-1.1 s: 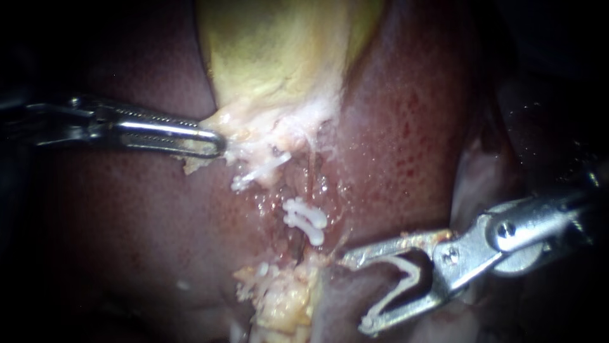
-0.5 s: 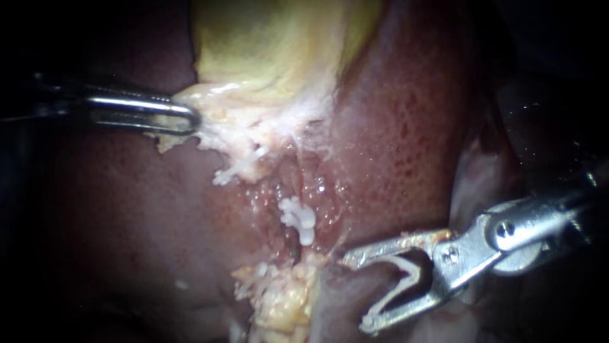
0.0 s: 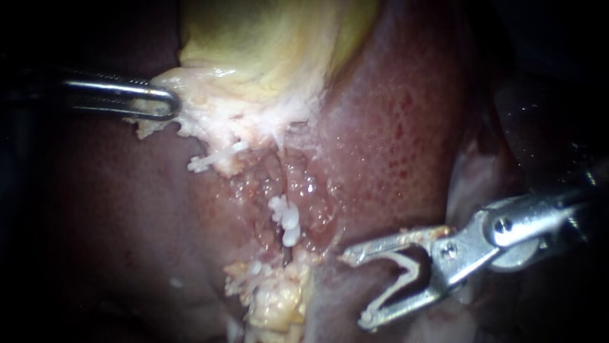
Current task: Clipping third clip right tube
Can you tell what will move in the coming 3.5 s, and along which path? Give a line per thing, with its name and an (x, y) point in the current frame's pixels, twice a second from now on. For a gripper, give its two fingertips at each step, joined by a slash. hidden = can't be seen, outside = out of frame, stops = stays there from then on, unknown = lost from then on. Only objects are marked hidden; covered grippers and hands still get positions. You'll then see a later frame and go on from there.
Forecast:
white surgical clip: (389, 282) (361, 240) (322, 196) (296, 174) (287, 173) (281, 176) (275, 170) (270, 173)
right gripper: (342, 257)/(363, 326) (326, 217)/(330, 274) (299, 175)/(286, 220) (282, 156)/(260, 193) (270, 158)/(253, 193) (255, 162)/(246, 197) (243, 157)/(237, 189) (232, 170)/(231, 185)

